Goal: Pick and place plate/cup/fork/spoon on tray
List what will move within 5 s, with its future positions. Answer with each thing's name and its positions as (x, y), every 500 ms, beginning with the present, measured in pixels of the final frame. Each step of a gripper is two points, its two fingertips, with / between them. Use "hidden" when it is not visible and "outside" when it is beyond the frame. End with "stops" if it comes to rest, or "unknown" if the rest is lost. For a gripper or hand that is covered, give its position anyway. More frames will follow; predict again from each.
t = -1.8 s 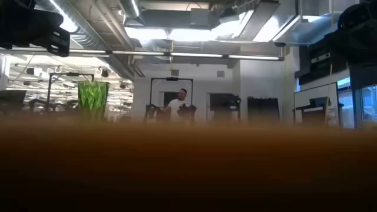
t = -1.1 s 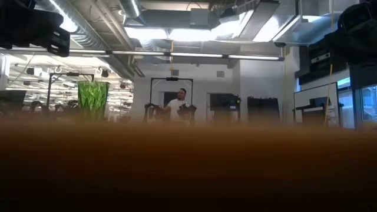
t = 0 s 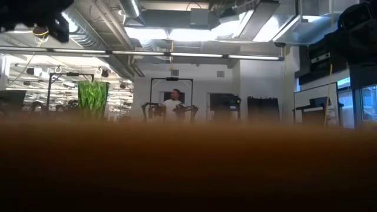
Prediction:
robot's left gripper: outside outside (91, 4)/(91, 4) (96, 7)/(96, 7) (97, 14)/(99, 11) (106, 45)/(110, 43) (108, 72)/(113, 72) (108, 78)/(112, 78) (100, 78)/(105, 79) stops
robot's right gripper: (327, 36)/(324, 37) (325, 36)/(323, 37) (325, 26)/(323, 28) (330, 22)/(328, 24) (317, 14)/(315, 16) stops

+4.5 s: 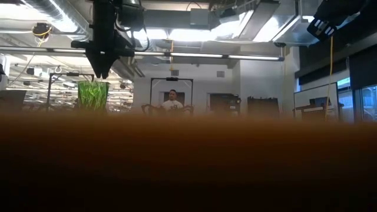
green textured cup: (92, 108) (92, 108) (92, 107) (92, 107) (112, 103) (131, 99) (151, 95) (151, 103) (152, 107) stops
robot's left gripper: (101, 78)/(105, 79) (101, 80)/(105, 80) (103, 80)/(107, 81) (103, 91)/(107, 92) (106, 93)/(106, 93) (141, 60)/(141, 60) (157, 80)/(157, 80) (158, 90)/(158, 90) (158, 93)/(158, 93) (159, 93)/(160, 93) (158, 90)/(159, 90)

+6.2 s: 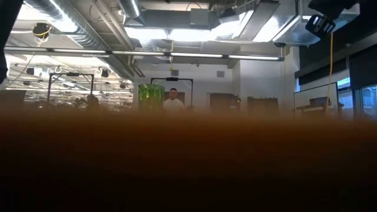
orange plate: (188, 166) (188, 166) (188, 166) (188, 163) (188, 160) (188, 158) stops
robot's right gripper: (308, 3)/(307, 5) outside outside (278, 7)/(277, 9) (273, 27)/(272, 31) (245, 58)/(244, 65) (210, 86)/(212, 93) (204, 88)/(206, 94) (200, 91)/(202, 96) (198, 107)/(200, 112) (198, 126)/(200, 130)

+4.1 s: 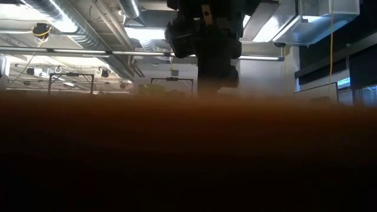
orange plate: (188, 155) (188, 156) (188, 157) (188, 140) (190, 68) (193, 51) (194, 85) (195, 118) (196, 123) (198, 127) (199, 128)
robot's right gripper: (200, 94)/(202, 99) (196, 110)/(199, 115) (198, 131)/(201, 135) (195, 135)/(196, 136) (208, 99)/(208, 100) (196, 77)/(196, 77) (207, 92)/(207, 92) (221, 111)/(221, 111) (225, 124)/(226, 124) (219, 117)/(222, 118) (226, 78)/(227, 79)

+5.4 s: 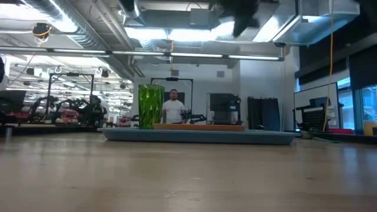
robot's left gripper: (132, 12)/(133, 11) (132, 16)/(133, 16) (135, 15)/(136, 14) (136, 15)/(137, 14) (136, 15)/(137, 14) (136, 15)/(138, 14) (136, 15)/(137, 14) (136, 17)/(138, 16) stops
robot's right gripper: (236, 35)/(236, 35) (300, 44)/(300, 44) (310, 79)/(315, 79) (309, 104)/(318, 103) (317, 114)/(326, 114) (300, 112)/(308, 113) (310, 120)/(319, 119) (312, 131)/(320, 129) (314, 139)/(322, 137) (315, 142)/(322, 140) (316, 144)/(318, 143)

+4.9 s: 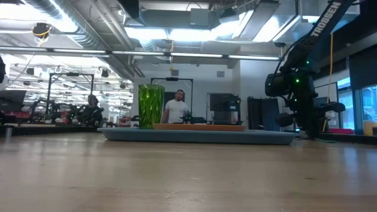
gray-green spoon: (316, 138) (315, 138) (313, 138) (310, 131) (290, 111) (271, 107) (262, 120) (254, 130) hidden hidden hidden
robot's right gripper: (316, 144)/(318, 143) (311, 141)/(312, 141) (306, 140)/(308, 140) (305, 132)/(306, 132) (281, 109)/(283, 109) (259, 107)/(261, 107) (246, 127)/(247, 127) (246, 134)/(247, 135) (246, 139)/(247, 139) (245, 138)/(247, 139) (245, 136)/(247, 136)

